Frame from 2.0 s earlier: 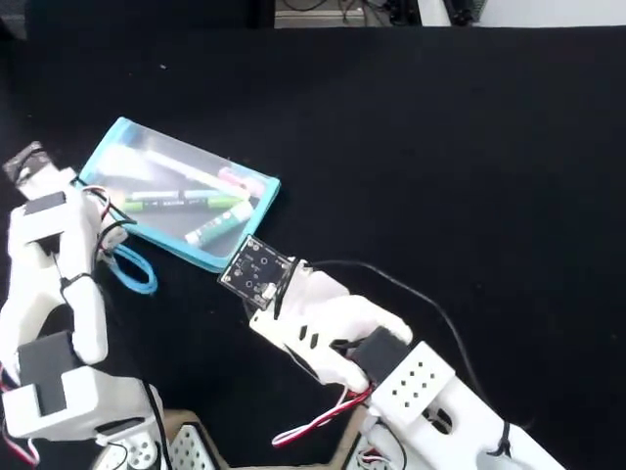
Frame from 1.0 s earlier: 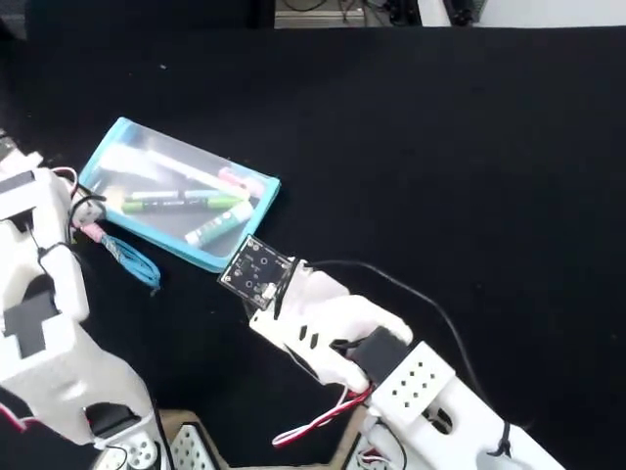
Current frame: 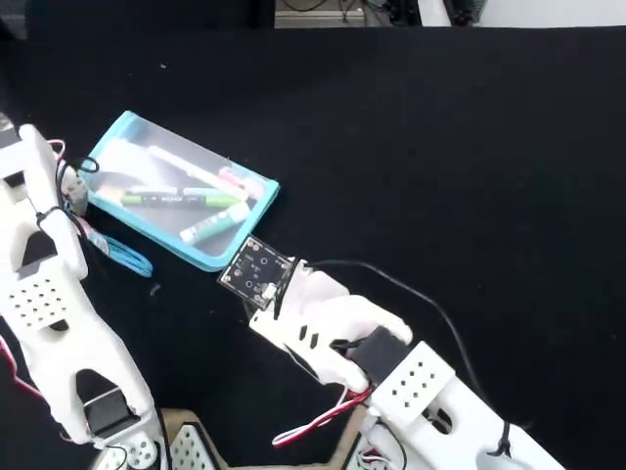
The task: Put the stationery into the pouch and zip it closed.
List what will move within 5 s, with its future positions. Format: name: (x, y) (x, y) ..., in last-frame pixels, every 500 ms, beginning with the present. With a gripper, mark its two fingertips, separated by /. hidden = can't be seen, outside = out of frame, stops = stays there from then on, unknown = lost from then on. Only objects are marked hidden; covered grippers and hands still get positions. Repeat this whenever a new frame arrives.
translucent blue zipper pouch: (177, 192) (179, 189) (208, 172) (237, 157) (271, 163) (283, 172) (295, 182) (300, 182) (302, 190) (304, 198) (307, 201)
left gripper: (74, 187)/(77, 196) (77, 172)/(80, 177) (122, 139)/(127, 141) (167, 109)/(174, 108) (203, 122)/(211, 122) (244, 148)/(252, 146) (284, 173)/(292, 170) (303, 192)/(310, 188) (307, 206)/(315, 202) (312, 220)/(320, 216) (307, 218)/(329, 224)
right gripper: (241, 280)/(246, 274) (247, 268)/(254, 261) (273, 243)/(284, 232) (299, 218)/(316, 203) (344, 198)/(381, 178) (333, 206)/(371, 183) (322, 215)/(361, 187) (320, 220)/(359, 190) (319, 222)/(351, 193) (317, 225)/(344, 196) (320, 222)/(340, 197)

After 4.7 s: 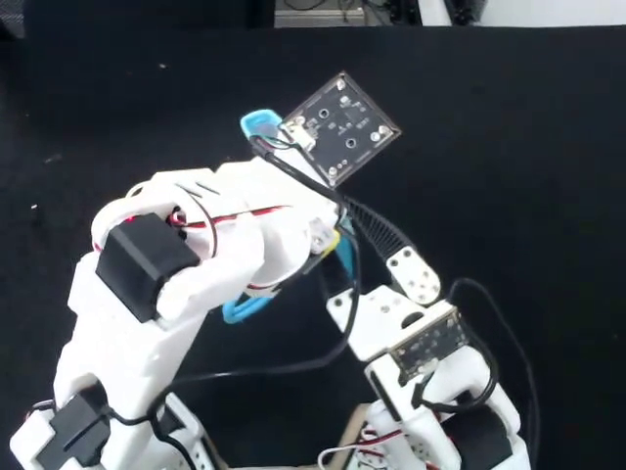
translucent blue zipper pouch: (304, 201) (309, 201) (313, 201) (314, 199) (313, 196) (308, 190) (303, 186) (296, 186) stops
left gripper: (314, 225)/(322, 221) (303, 212)/(333, 226) (291, 200)/(344, 230) (197, 201)/(238, 228) (195, 245)/(247, 271) (223, 271)/(275, 298) (244, 283)/(295, 312) (261, 270)/(312, 302) (214, 233)/(272, 245) (214, 262)/(270, 280) (235, 277)/(287, 306)
right gripper: (317, 226)/(340, 197) (322, 219)/(340, 196) (327, 211)/(339, 196) (328, 211)/(341, 195) (328, 205)/(341, 189) (316, 177)/(329, 165) (306, 163)/(318, 152) (293, 168)/(305, 157) (293, 169)/(305, 158) (293, 167)/(305, 155) (292, 164)/(305, 150)

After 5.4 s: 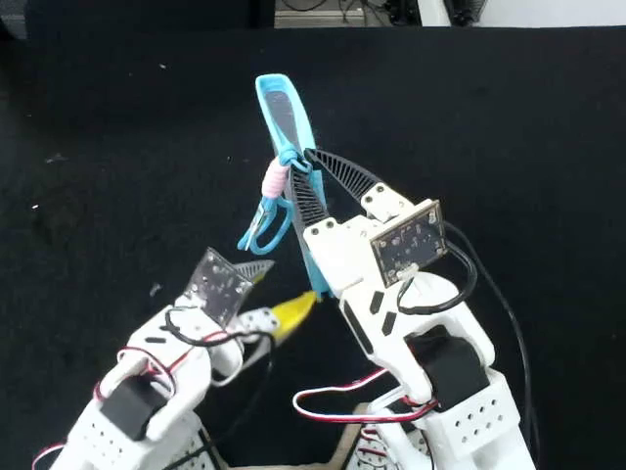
translucent blue zipper pouch: (296, 181) (287, 186) (281, 170) (279, 171) (277, 172) (275, 173) (275, 173) (273, 173) (268, 179) (267, 191) (266, 190)
left gripper: (275, 261)/(319, 293) (270, 242)/(315, 270) (230, 214)/(280, 233) (232, 214)/(279, 233) (234, 214)/(279, 232) (236, 218)/(280, 236) (239, 234)/(284, 246) (239, 228)/(275, 235) (238, 224)/(257, 225) (235, 239)/(248, 242) (233, 236)/(246, 240)
right gripper: (292, 164)/(305, 150) (273, 166)/(287, 153) (260, 170)/(273, 154) (259, 170)/(272, 154) (259, 170)/(271, 155) (258, 170)/(270, 156) (258, 170)/(270, 156) (257, 171)/(269, 156) (266, 165)/(278, 151) (287, 150)/(301, 140) (299, 142)/(314, 132)

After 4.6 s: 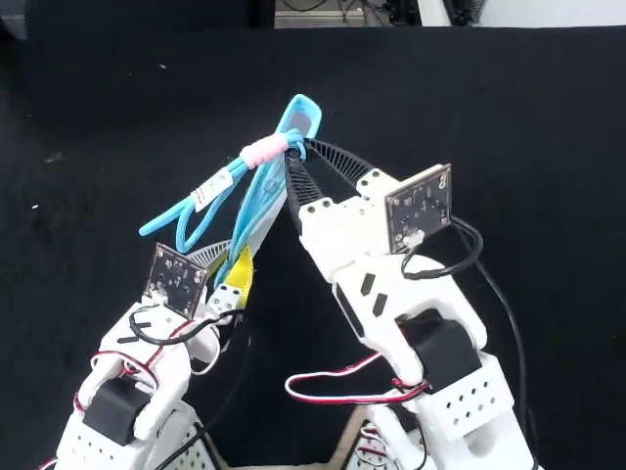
translucent blue zipper pouch: (267, 192) (266, 189) (263, 189) (259, 192) (255, 194) (253, 197) (254, 198) (255, 200) (252, 199) (249, 199) (206, 198)
left gripper: (235, 241)/(247, 244) (233, 235)/(246, 240) (230, 230)/(245, 235) (227, 226)/(245, 229) (223, 221)/(246, 223) (221, 219)/(246, 220) (221, 222)/(246, 223) (220, 224)/(245, 225) (216, 228)/(241, 229) (214, 230)/(240, 229) (168, 210)/(189, 209)
right gripper: (289, 149)/(303, 139) (302, 141)/(316, 130) (307, 137)/(321, 127) (299, 141)/(313, 130) (291, 144)/(306, 133) (291, 139)/(307, 129) (303, 123)/(320, 112) (315, 107)/(333, 96) (352, 78)/(366, 73) (376, 102)/(409, 97) (392, 167)/(406, 166)

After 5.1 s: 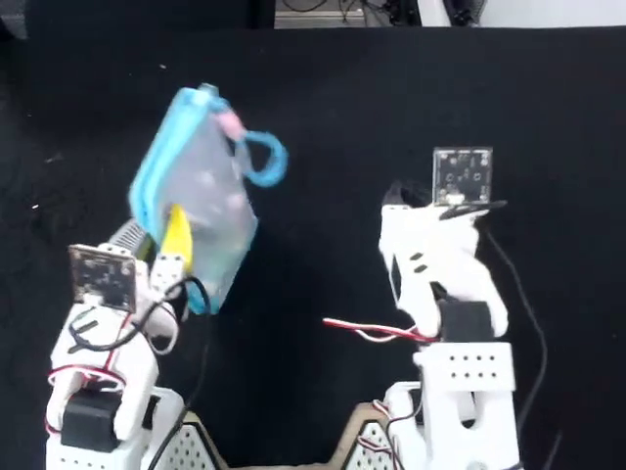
translucent blue zipper pouch: (195, 198) (161, 168) (156, 141) (163, 128) (189, 145) (213, 164) (215, 175) (230, 189) (241, 227) (246, 242) (246, 242)
left gripper: (156, 205)/(176, 204) (145, 152)/(158, 151) (153, 108)/(163, 107) (159, 84)/(168, 84) (202, 104)/(213, 107) (260, 132)/(283, 142) (257, 136)/(297, 143) (266, 149)/(320, 159) (250, 147)/(303, 153) (178, 172)/(225, 176) (116, 235)/(155, 241)
right gripper: (395, 181)/(403, 181) (386, 196)/(394, 195) (384, 199)/(392, 198) (384, 199)/(392, 198) (384, 199)/(392, 198) (384, 199)/(392, 198) (384, 199)/(392, 198) (384, 199)/(392, 198) (384, 200)/(392, 199) stops

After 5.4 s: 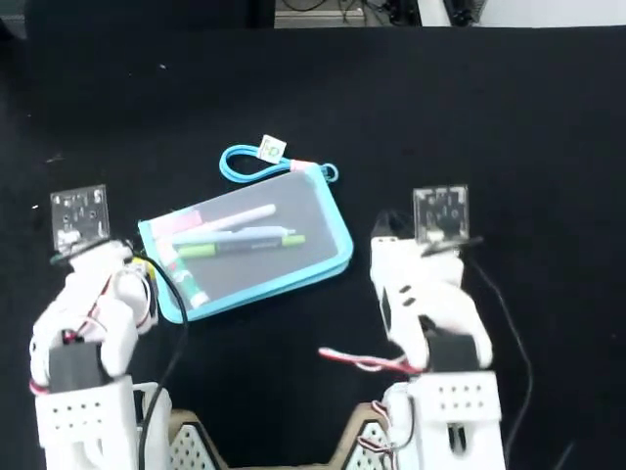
left gripper: (116, 253)/(151, 258) (112, 267)/(141, 265) (123, 285)/(144, 284) (131, 303)/(142, 303) (120, 310)/(127, 308) stops
right gripper: (382, 211)/(391, 211) (385, 246)/(393, 245) (378, 275)/(386, 274) (376, 294)/(384, 292) (379, 315)/(387, 313) (386, 316)/(393, 314) stops

